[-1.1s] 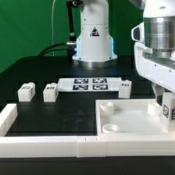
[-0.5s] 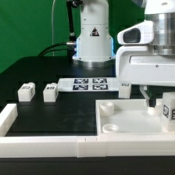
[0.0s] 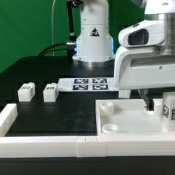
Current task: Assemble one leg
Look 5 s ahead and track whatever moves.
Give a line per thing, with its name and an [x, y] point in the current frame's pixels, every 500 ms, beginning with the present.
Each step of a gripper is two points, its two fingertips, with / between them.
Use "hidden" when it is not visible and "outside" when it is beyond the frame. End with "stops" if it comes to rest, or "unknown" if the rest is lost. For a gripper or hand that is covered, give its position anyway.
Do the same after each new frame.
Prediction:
gripper: [154, 109]/outside [164, 109]/outside [164, 108]/outside [167, 106]/outside [168, 106]/outside [161, 105]/outside [155, 107]/outside [151, 110]/outside [161, 109]/outside [165, 107]/outside [167, 106]/outside

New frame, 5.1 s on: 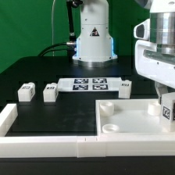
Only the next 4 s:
white table leg with markers: [170, 112] [170, 112] [170, 112] [170, 112] [168, 112] [164, 112] [156, 111] [150, 110] [152, 110]
white square tabletop: [138, 120] [138, 120] [138, 120] [138, 120] [137, 119] [133, 117] [127, 115] [122, 114] [123, 116]
gripper: [167, 106]/outside [159, 104]/outside [155, 106]/outside [152, 110]/outside [160, 109]/outside [161, 108]/outside [152, 105]/[167, 110] [144, 102]/[162, 112] [141, 101]/[166, 114]

